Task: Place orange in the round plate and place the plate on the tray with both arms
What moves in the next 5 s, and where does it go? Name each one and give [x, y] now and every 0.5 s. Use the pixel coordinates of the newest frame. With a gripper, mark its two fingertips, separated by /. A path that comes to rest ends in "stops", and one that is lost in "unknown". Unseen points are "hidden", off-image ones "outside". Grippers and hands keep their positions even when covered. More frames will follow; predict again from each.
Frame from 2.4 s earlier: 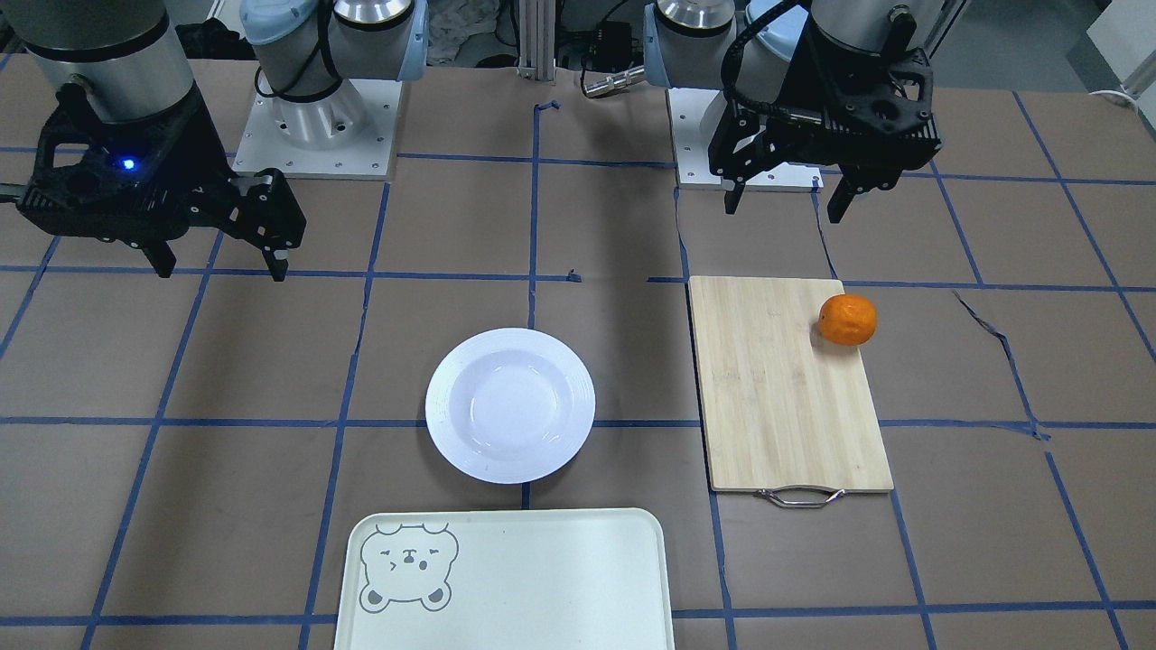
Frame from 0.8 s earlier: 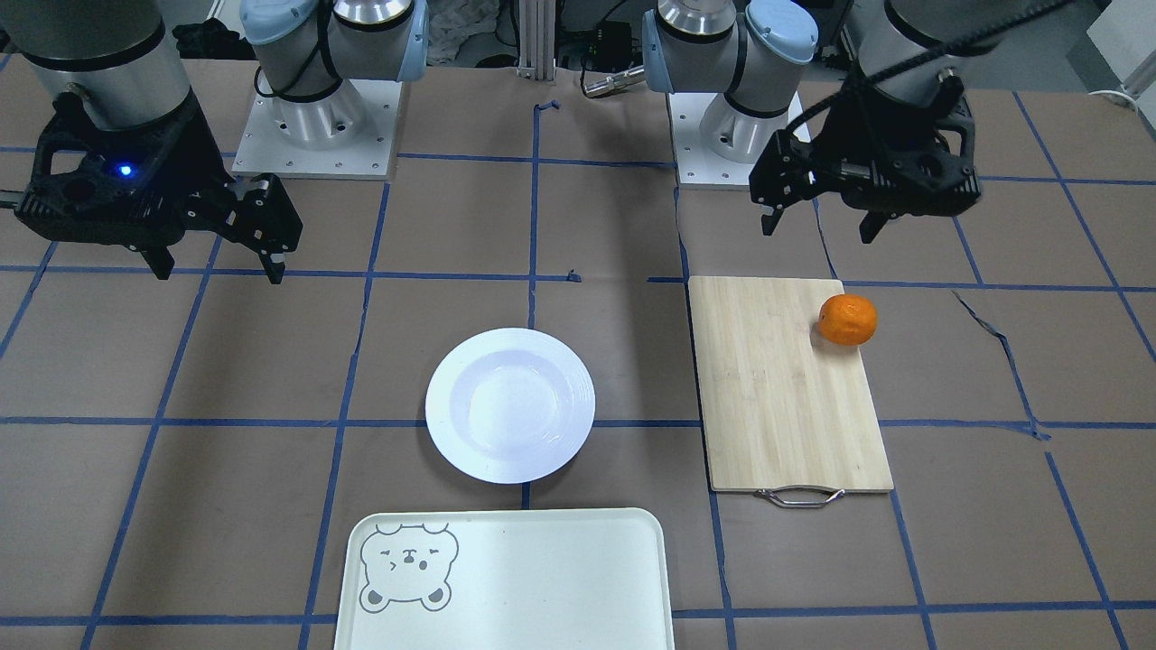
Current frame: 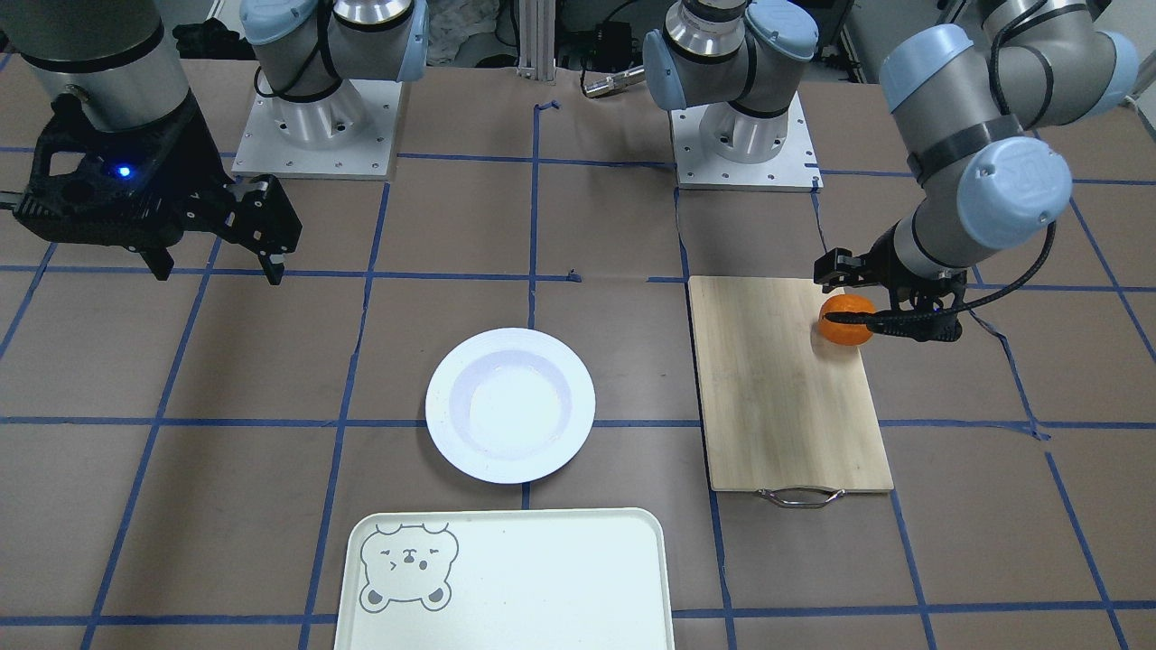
orange: [847, 320] [847, 320] [846, 325] [845, 332] [832, 340] [727, 357] [621, 375] [522, 392] [522, 402] [522, 411] [522, 421]
robot's left gripper: [894, 293]/[827, 285] [894, 303]/[830, 295] [877, 314]/[818, 306] [870, 321]/[824, 312] [867, 339]/[817, 330] [769, 360]/[716, 356] [618, 363]/[567, 371] [551, 385]/[501, 393] [554, 386]/[489, 398] [596, 330]/[521, 335] [651, 244]/[567, 238]
robot's right gripper: [276, 278]/[174, 273] [275, 278]/[173, 273] [275, 278]/[174, 273] [274, 278]/[173, 273] [274, 278]/[173, 273] [274, 278]/[172, 273] [274, 278]/[172, 273] [272, 279]/[170, 274] [269, 285]/[169, 279] [276, 296]/[178, 292] [345, 351]/[264, 351]

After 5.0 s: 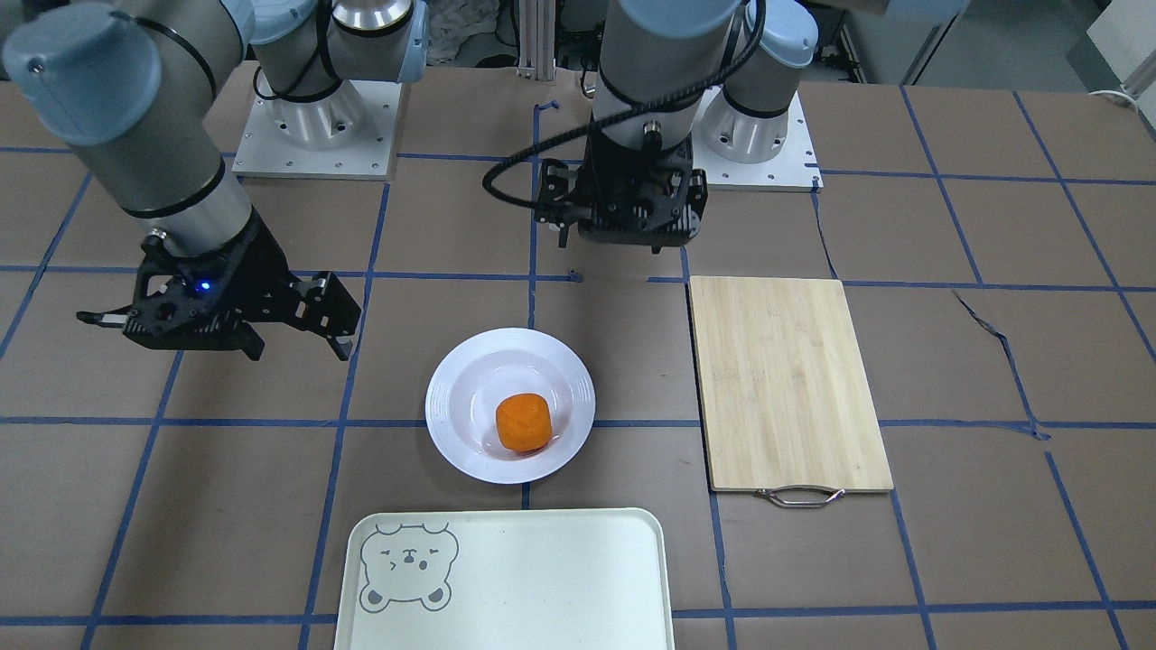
orange: [522, 421] [521, 418] [521, 415] [520, 413] [521, 413] [522, 413] [523, 413] [525, 419] [527, 435] [517, 493] [502, 572]
white round plate: [509, 404] [509, 404] [509, 404] [509, 404] [510, 404] [510, 404] [511, 404] [509, 407] [504, 416] [493, 468] [479, 542]
robot's left gripper: [651, 244]/[567, 238] [670, 183]/[584, 173] [721, 186]/[636, 171] [798, 199]/[708, 187] [805, 198]/[714, 185] stops
robot's right gripper: [345, 351]/[264, 351] [403, 378]/[338, 379] [438, 400]/[382, 399] [477, 388]/[425, 387] [487, 381]/[436, 380] [489, 382]/[447, 380] [486, 385]/[456, 384] [476, 390]/[468, 389] [464, 398]/[460, 397] [452, 418]/[449, 417] [432, 506]/[429, 505]

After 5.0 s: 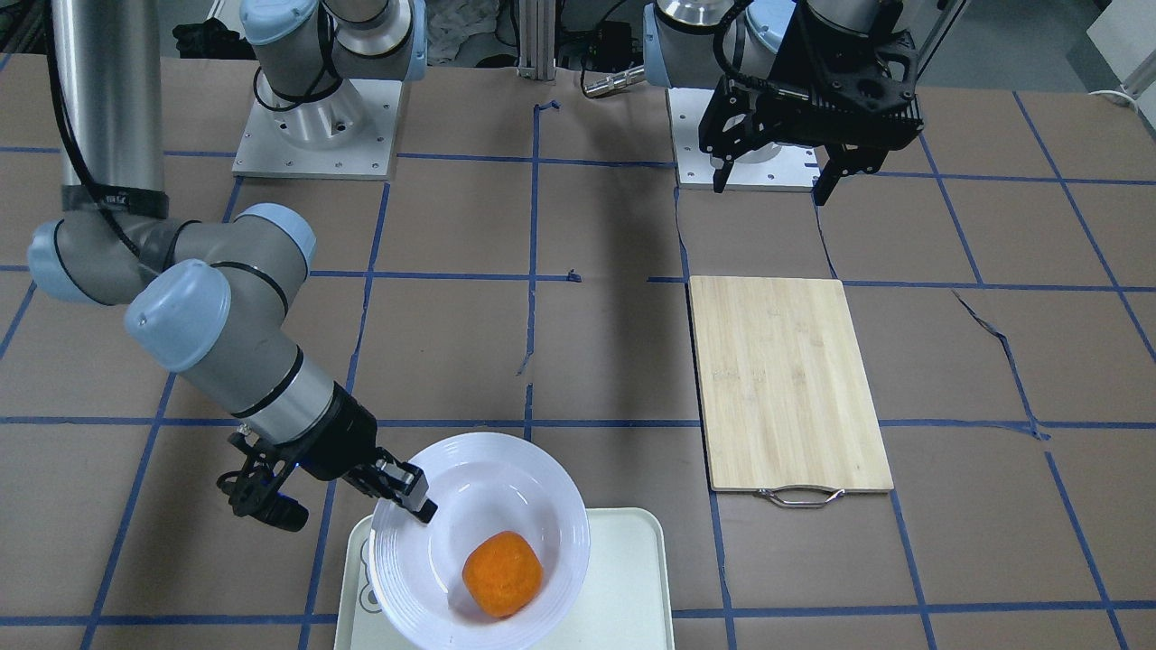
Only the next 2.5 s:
orange: [502, 572] [507, 602] [512, 632] [509, 636] [504, 633] [500, 630]
white round plate: [479, 542] [485, 564] [492, 587] [491, 593] stops
robot's right gripper: [432, 506]/[429, 505] [438, 563]/[434, 562] [445, 580]/[434, 574] [410, 615]/[351, 591] [289, 496]/[206, 480] [270, 291]/[169, 287]

